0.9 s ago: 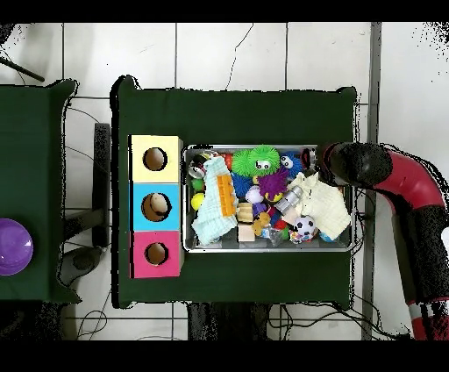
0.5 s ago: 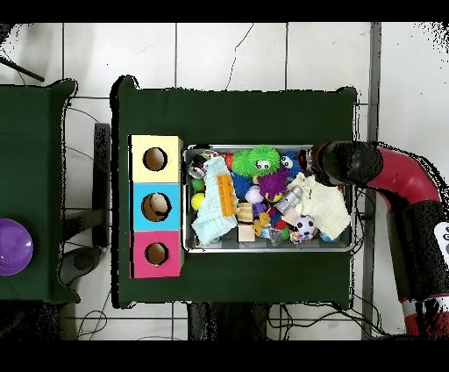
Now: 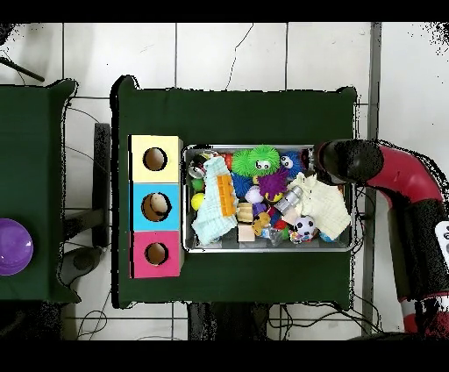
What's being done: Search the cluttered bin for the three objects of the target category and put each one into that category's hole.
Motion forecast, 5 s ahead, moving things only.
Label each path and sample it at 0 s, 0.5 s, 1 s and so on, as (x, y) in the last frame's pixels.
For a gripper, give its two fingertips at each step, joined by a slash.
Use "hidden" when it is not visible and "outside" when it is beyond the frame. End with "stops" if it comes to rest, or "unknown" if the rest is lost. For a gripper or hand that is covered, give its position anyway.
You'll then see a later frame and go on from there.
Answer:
small black-and-white toy: (311, 159) (311, 159) (311, 159) (311, 159) (311, 159) (311, 159) (311, 159) (311, 160) (313, 160) (320, 155) (333, 148)
gripper: (304, 156)/(317, 153) (314, 155)/(327, 154) (316, 160)/(328, 159) (311, 155)/(324, 154) (309, 155)/(322, 153) (309, 155)/(322, 153) (313, 155)/(318, 154) (315, 154)/(315, 154) (317, 156)/(317, 156) (331, 148)/(331, 148) (348, 141)/(348, 141)

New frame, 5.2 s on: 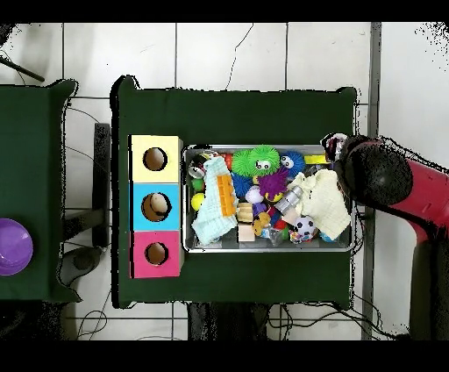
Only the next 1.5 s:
small black-and-white toy: (335, 146) (316, 156) (303, 160) (287, 161)
gripper: (349, 140)/(349, 140) (336, 145)/(336, 145) (317, 155)/(317, 155) (306, 153)/(306, 153)

